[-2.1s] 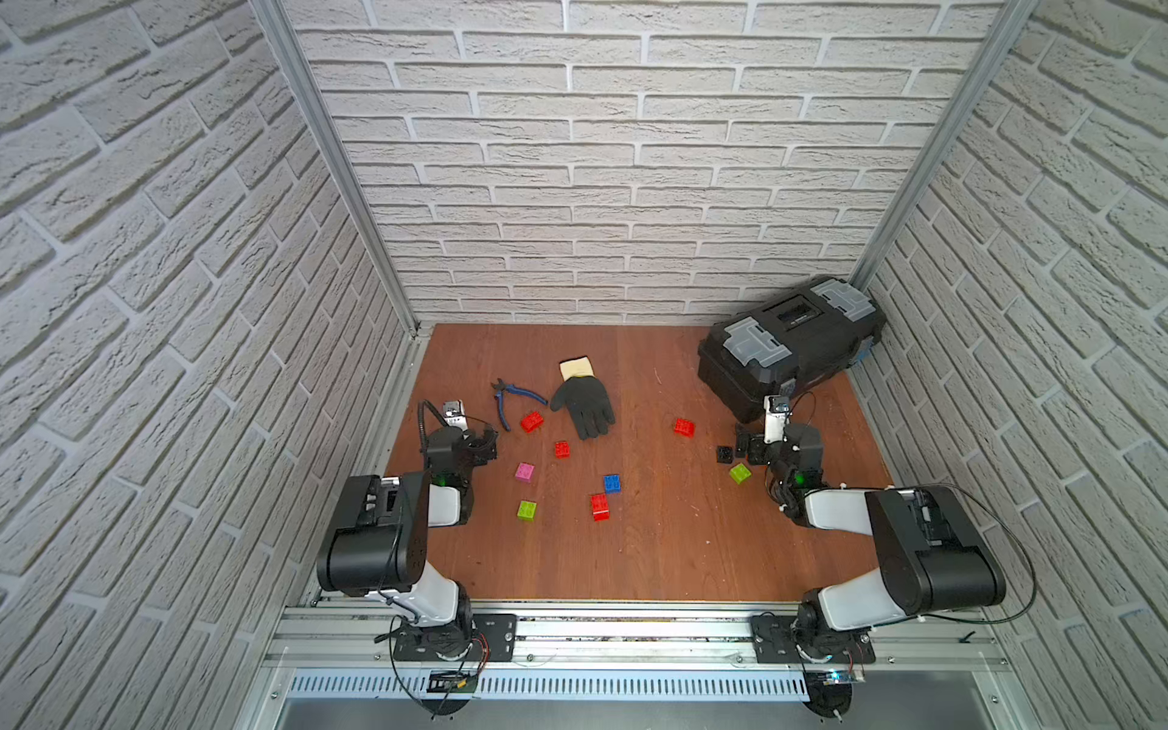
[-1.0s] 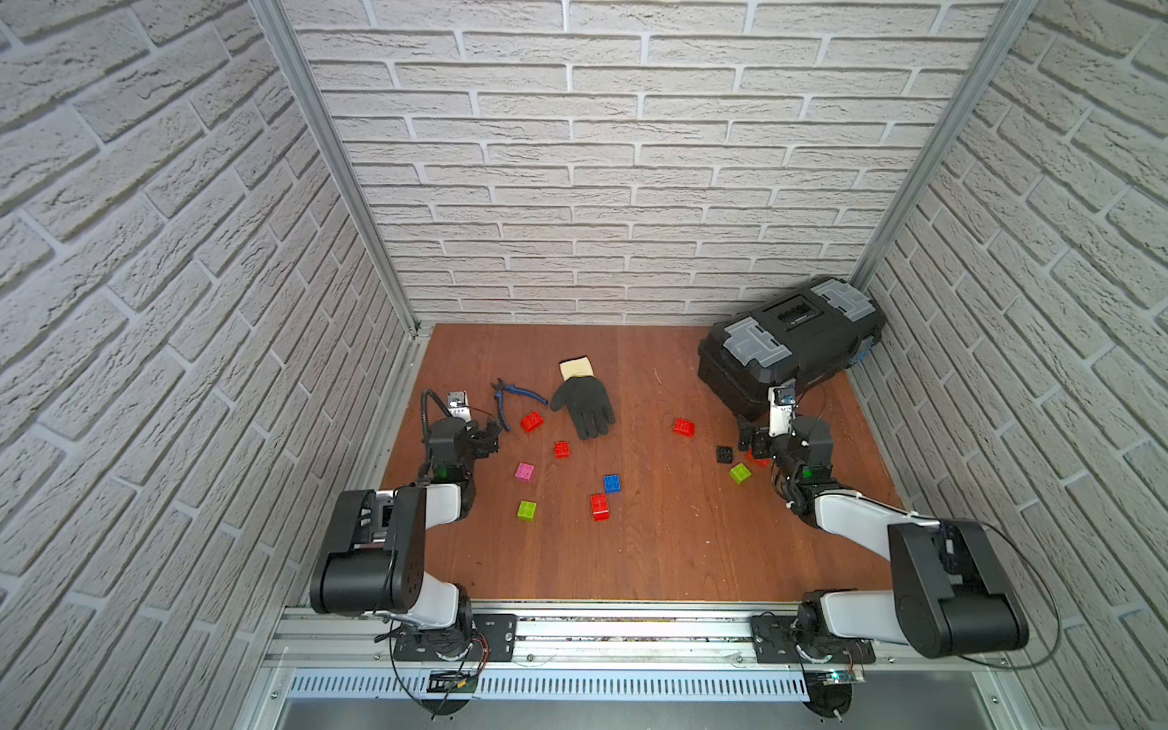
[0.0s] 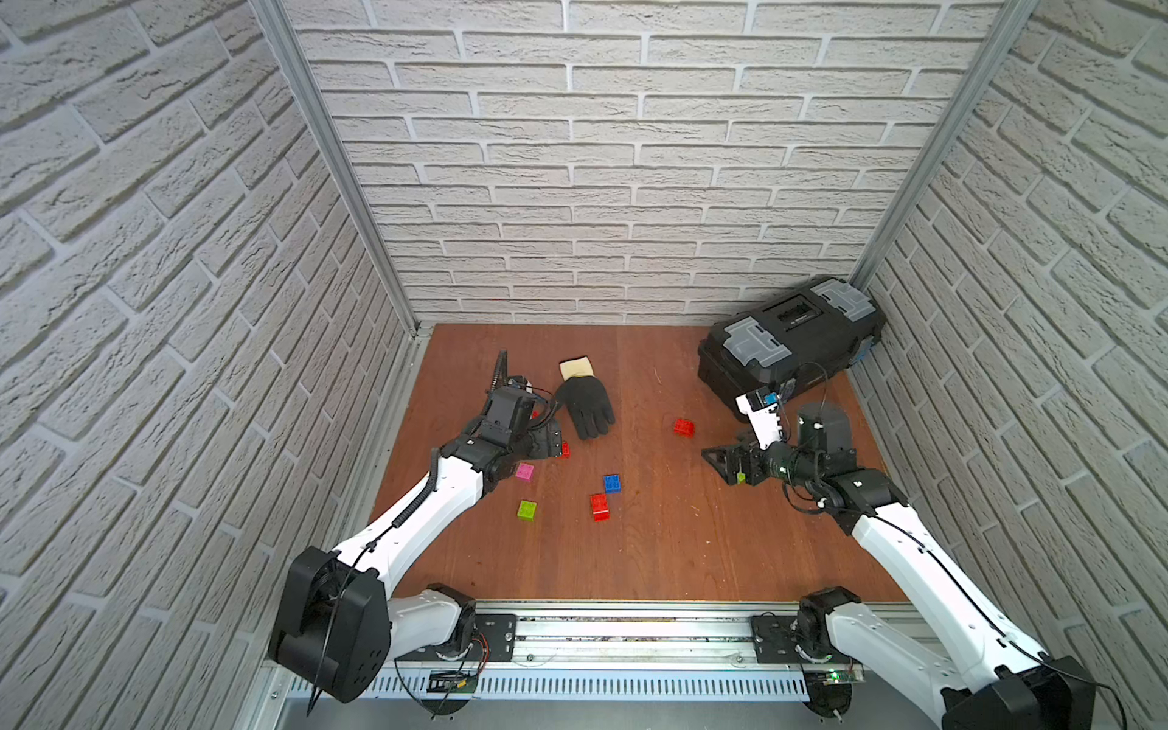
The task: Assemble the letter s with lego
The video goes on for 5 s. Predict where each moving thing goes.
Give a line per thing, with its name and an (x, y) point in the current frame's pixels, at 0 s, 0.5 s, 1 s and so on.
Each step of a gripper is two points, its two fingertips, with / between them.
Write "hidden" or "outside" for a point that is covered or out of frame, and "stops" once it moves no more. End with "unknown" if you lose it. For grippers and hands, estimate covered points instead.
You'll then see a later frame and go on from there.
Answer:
long red lego brick: (599, 506) hidden hidden hidden hidden hidden hidden hidden hidden (606, 474) hidden
robot's left gripper: (513, 434)/(558, 431) (562, 467)/(607, 469) (579, 497)/(617, 495) (581, 504)/(606, 502) (586, 502)/(602, 501) (571, 475)/(585, 480) (584, 472)/(591, 484) (591, 475)/(594, 489) (606, 470)/(608, 483) (609, 461)/(610, 493) (624, 461)/(622, 495)
robot's right gripper: (703, 452)/(735, 436) (686, 475)/(716, 459) stops

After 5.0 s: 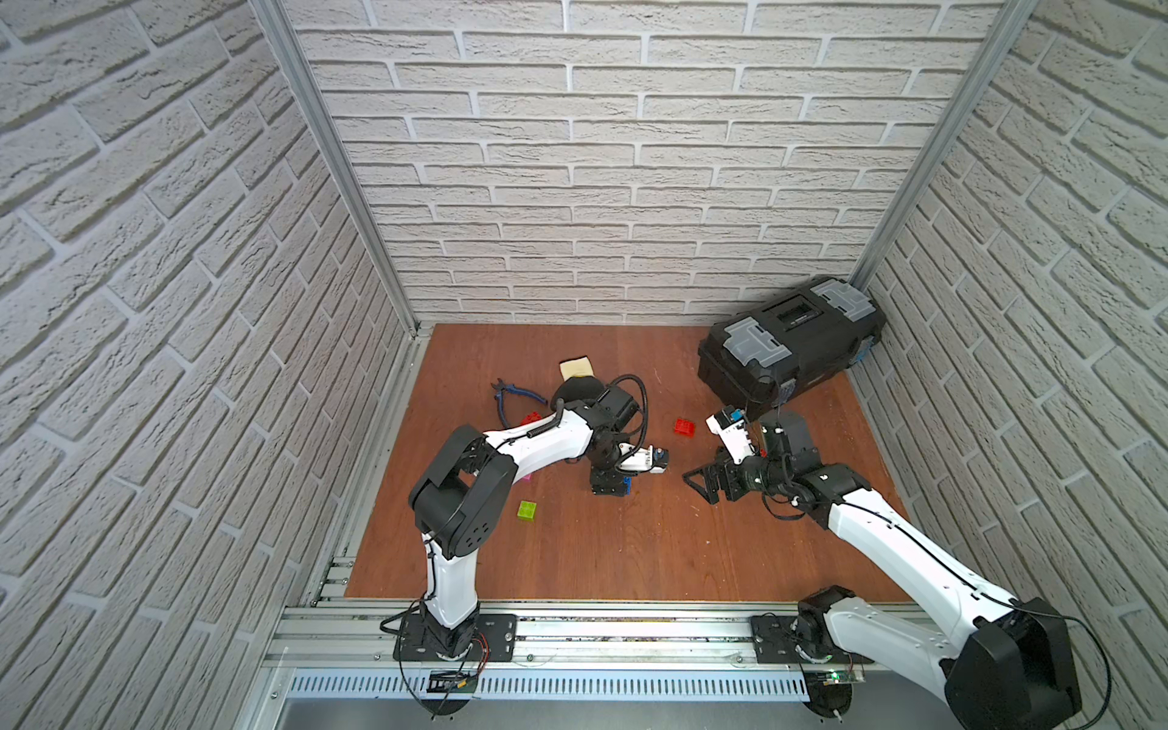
robot's left gripper: (624, 461)/(622, 495) (627, 475)/(624, 498) (628, 477)/(626, 491) (624, 462)/(624, 476) (617, 458)/(618, 472) (615, 463)/(616, 476) (615, 463)/(617, 476) (617, 464)/(618, 478) (616, 463)/(619, 479) (613, 444)/(617, 469) (572, 429)/(580, 453)
robot's right gripper: (685, 477)/(715, 460) (686, 482)/(716, 465) (686, 482)/(716, 465) (682, 483)/(710, 467) (673, 483)/(699, 468) (672, 484)/(697, 470) (672, 485)/(698, 471) (672, 485)/(698, 471) (672, 486)/(698, 471) (674, 488)/(700, 473) (667, 487)/(691, 471)

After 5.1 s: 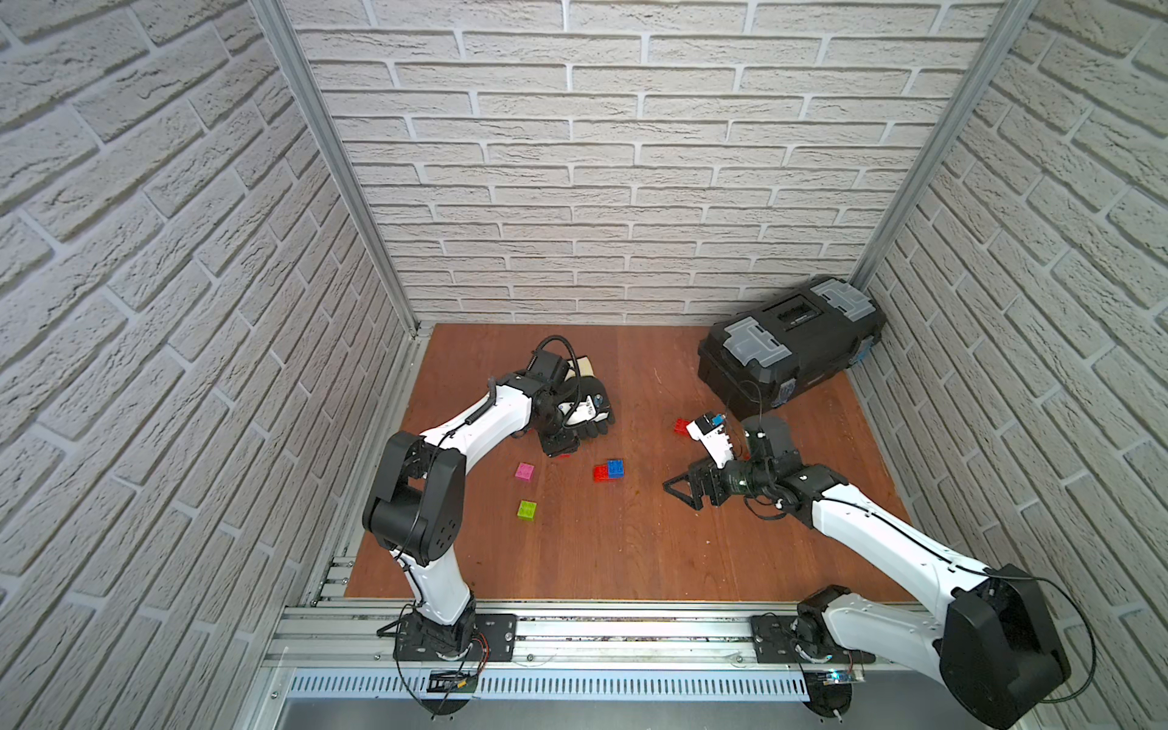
robot's left gripper: (567, 427)/(575, 451) (564, 437)/(570, 459) (563, 446)/(566, 459) (575, 444)/(579, 457) (609, 457)/(611, 471) (610, 460)/(612, 474) (610, 460)/(611, 473) (609, 460)/(610, 474) (611, 456)/(612, 471) (611, 449)/(613, 477) (580, 424)/(599, 456)

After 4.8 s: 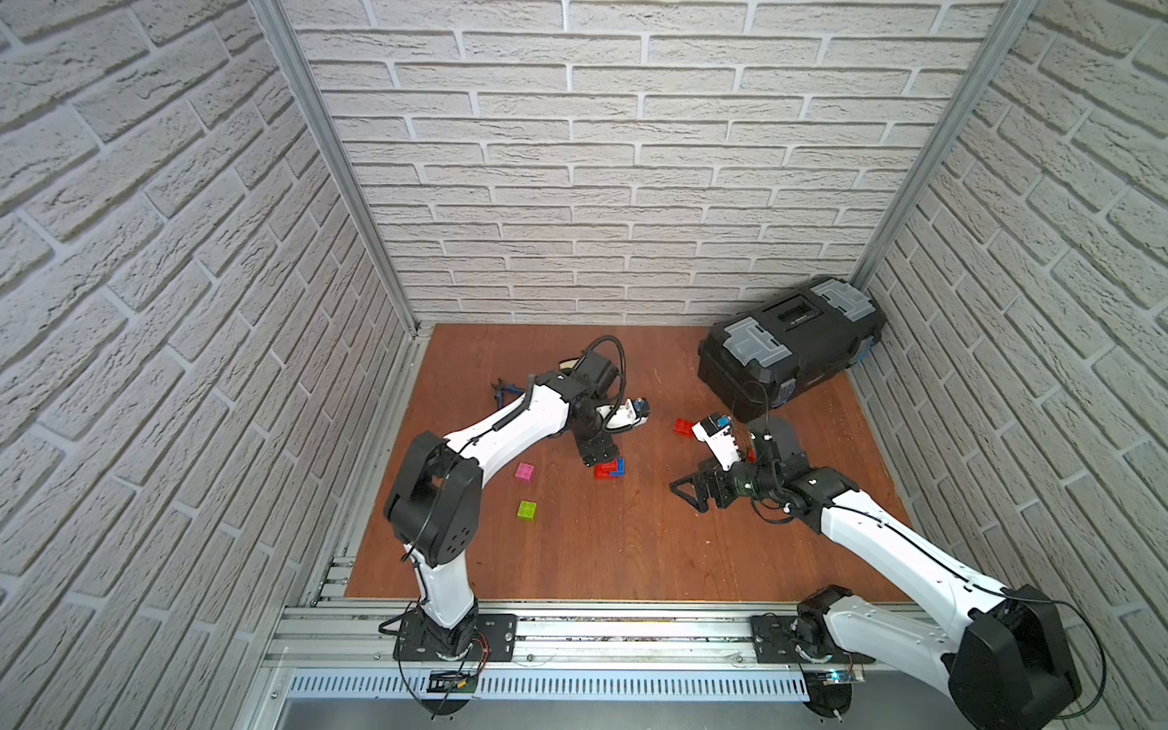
lime green lego brick: (527, 509) (527, 509) (527, 509) hidden hidden hidden hidden hidden hidden (606, 504) (606, 504)
robot's left gripper: (599, 427)/(610, 460) (551, 448)/(579, 471) (519, 493)/(553, 503) (518, 506)/(543, 509) (518, 506)/(536, 508) (536, 506)/(551, 508) (583, 502)/(598, 503) (599, 501)/(614, 500) (596, 501)/(618, 500) (586, 482)/(631, 481) (572, 448)/(616, 451)
robot's right gripper: (672, 486)/(699, 467) (666, 491)/(690, 474) (665, 493)/(690, 476) (667, 492)/(693, 476) (667, 493)/(693, 477) (670, 492)/(700, 476) (682, 482)/(714, 470) (688, 477)/(719, 468) (688, 477)/(719, 468) (687, 473)/(716, 459) (678, 447)/(698, 425)

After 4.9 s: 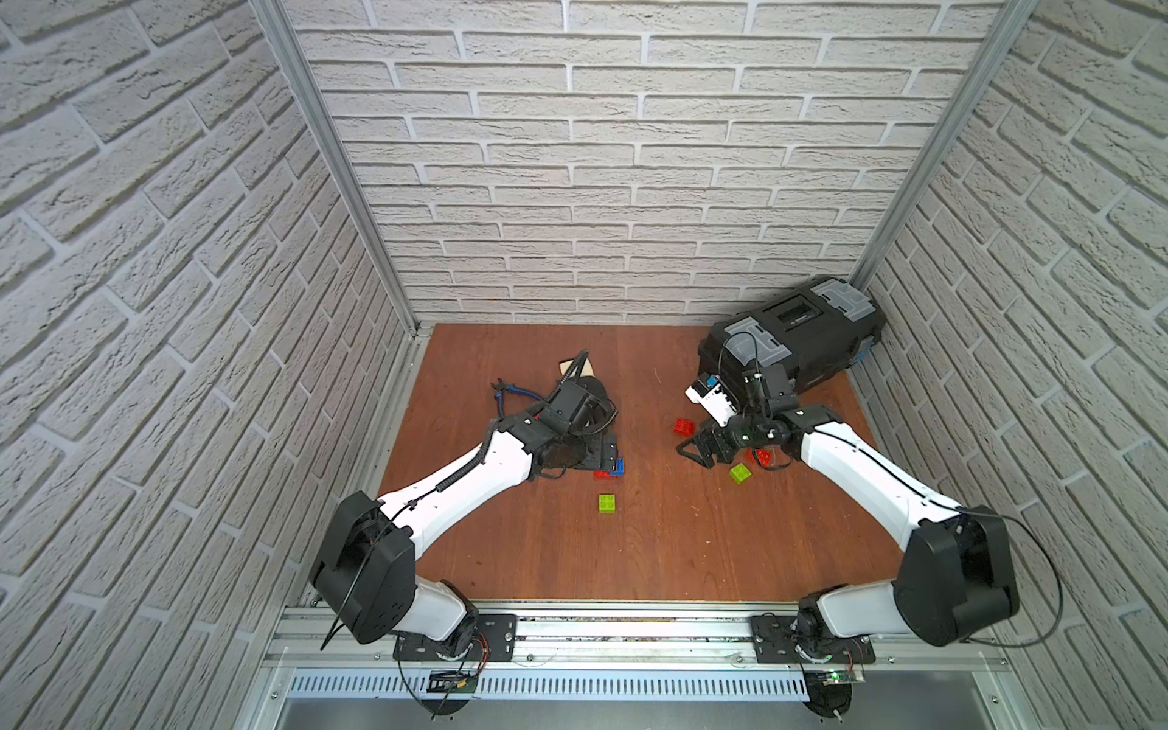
red lego brick: (683, 427) (683, 427) (683, 427) (683, 427) (683, 427) (683, 427) (676, 424) (661, 450) (639, 483) (624, 499) (620, 500)
robot's left gripper: (572, 454)/(617, 456) (567, 443)/(608, 443) (565, 448)/(606, 448) (563, 448)/(604, 448) (562, 450)/(603, 450) (562, 452)/(602, 452) (558, 452)/(598, 452) (537, 459)/(578, 457) (526, 468)/(567, 465) stops
robot's right gripper: (679, 449)/(702, 428) (679, 443)/(694, 418) (686, 434)/(695, 410) (686, 433)/(692, 413) (685, 432)/(690, 416) (684, 432)/(688, 419) (679, 432)/(682, 420) (664, 451)/(665, 436) (640, 498)/(638, 481) (627, 510)/(626, 494) (621, 510)/(621, 495)

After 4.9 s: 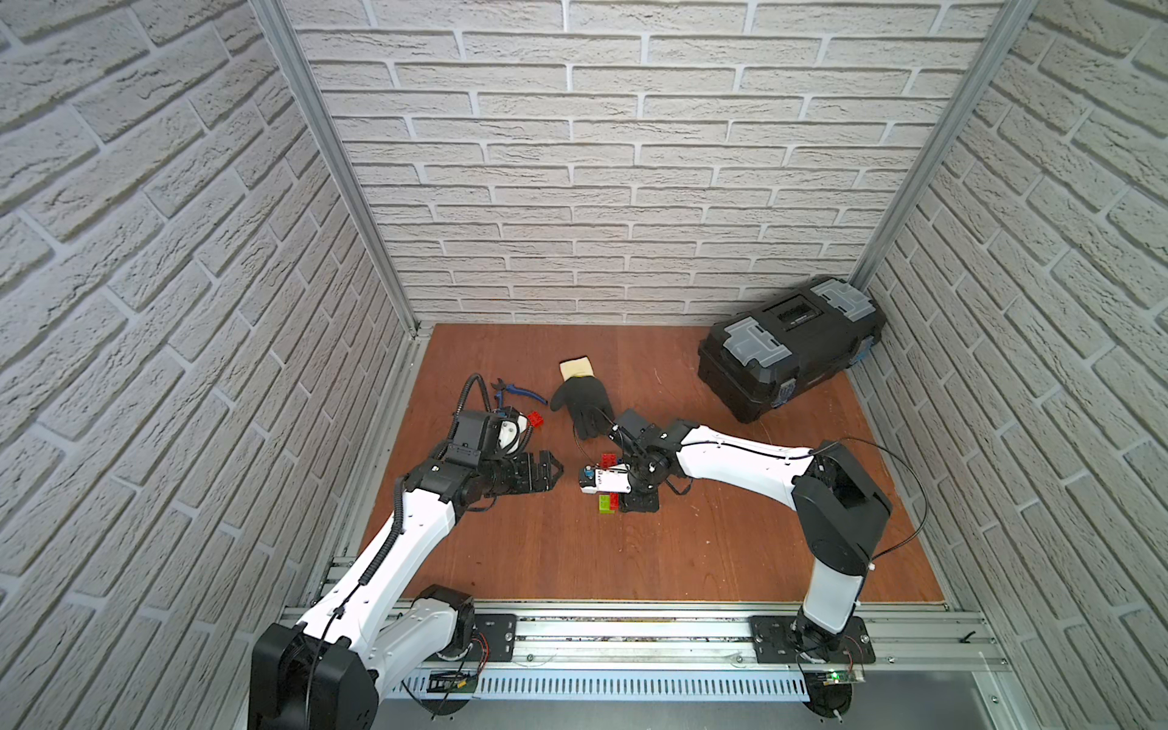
robot's left gripper: (522, 475)/(561, 470) (522, 477)/(562, 471) (522, 477)/(562, 471) (522, 480)/(562, 474) (522, 483)/(561, 477) (521, 483)/(561, 479) (548, 479)/(582, 502) (587, 476)/(603, 516) (606, 481)/(612, 514) (611, 491)/(613, 514) (613, 495)/(615, 511)
robot's right gripper: (622, 510)/(622, 495) (621, 512)/(621, 497) (621, 508)/(620, 493) (623, 508)/(622, 494) (623, 509)/(623, 494) (623, 514)/(622, 483) (647, 515)/(655, 478) (657, 505)/(674, 481) (666, 504)/(686, 484) stops

